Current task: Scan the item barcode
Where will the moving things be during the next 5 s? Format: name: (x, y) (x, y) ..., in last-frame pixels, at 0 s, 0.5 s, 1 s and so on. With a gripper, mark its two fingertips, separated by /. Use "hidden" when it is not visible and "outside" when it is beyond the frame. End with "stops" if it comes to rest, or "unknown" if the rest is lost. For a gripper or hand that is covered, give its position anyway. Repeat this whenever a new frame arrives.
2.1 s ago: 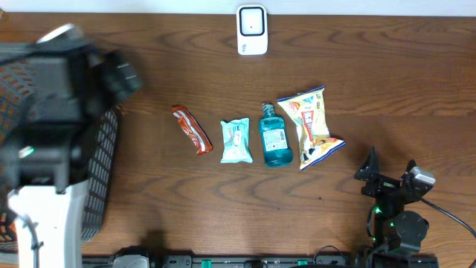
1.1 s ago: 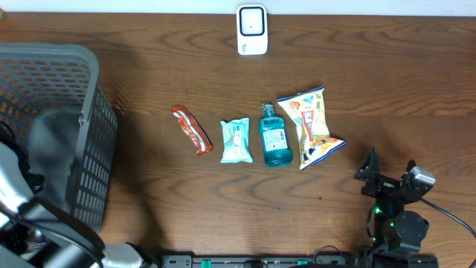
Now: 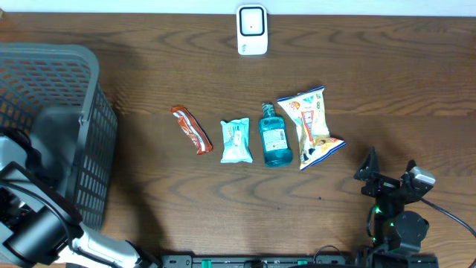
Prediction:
robot's left gripper: (18, 231)/(38, 204) (24, 228)/(37, 210) (32, 222)/(35, 217) (43, 205)/(44, 204) outside (175, 77)/(177, 77) (252, 150)/(253, 150) (246, 149)/(265, 160) (257, 82)/(298, 101) (228, 42)/(279, 60) (164, 3)/(223, 19)

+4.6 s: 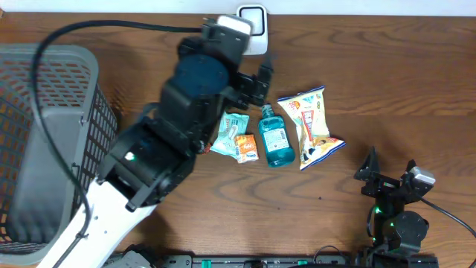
robot's left gripper: (214, 34)/(267, 50) outside/(214, 15) (92, 29)/(168, 49) (50, 106)/(131, 131) (21, 264)/outside outside outside outside outside outside outside

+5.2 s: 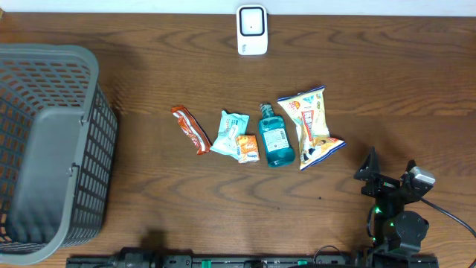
robot's left gripper: outside outside outside (71, 252)/outside (80, 231)/(159, 253) (87, 188)/(156, 206) (85, 187)/(154, 204) (91, 180)/(158, 198) (124, 158)/(173, 175) (149, 152)/(189, 171) (158, 163)/(193, 178)

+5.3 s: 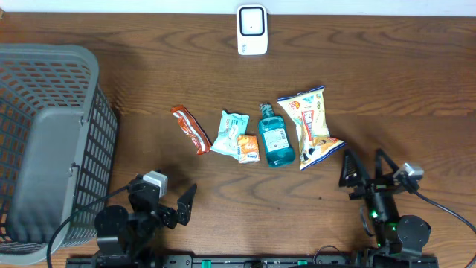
yellow and white snack bag: (310, 127) (310, 127) (310, 127) (311, 127) (309, 125) (303, 124) (285, 127) (268, 135) (267, 139) (267, 139) (270, 77)
robot's left gripper: (161, 172)/(195, 185) (165, 188)/(197, 198) stops
robot's right gripper: (348, 150)/(375, 150) (341, 141)/(374, 143) (296, 125)/(328, 121) (297, 132)/(325, 130) (308, 136)/(308, 136) (300, 138)/(300, 138) (283, 139)/(283, 139) (264, 152)/(264, 152) (266, 155)/(266, 155) (267, 154)/(267, 154) (277, 84)/(277, 84)

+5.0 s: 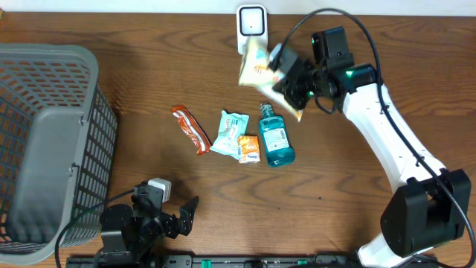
yellow and white snack bag: (270, 77) (275, 50) (274, 29) (276, 19) (281, 10) (326, 20) (424, 48) (455, 95) hidden (469, 130) (469, 130)
robot's right gripper: (277, 84)/(277, 84) (291, 50)/(291, 49) (276, 32)/(277, 32) (282, 32)/(282, 32) (288, 11)/(288, 11) (329, 20)/(330, 19) (423, 62)/(423, 62) (466, 109)/outside (447, 78)/(475, 103) (295, 64)/(326, 70) (253, 113)/(275, 112)

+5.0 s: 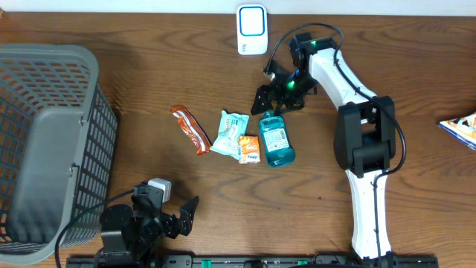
blue mouthwash bottle: (275, 137) (275, 136) (279, 133) (283, 126) (285, 121) (285, 122) (284, 122) (286, 122) (296, 124) (297, 123) (289, 122)
robot's right gripper: (253, 113)/(275, 112) (259, 112)/(268, 111) (269, 108)/(272, 107) (278, 89)/(283, 88) (278, 74)/(298, 72) (277, 106)/(301, 102) (268, 113)/(287, 108) (269, 114)/(276, 112) (286, 113)/(296, 111) (287, 111)/(297, 108) (286, 124)/(295, 121)

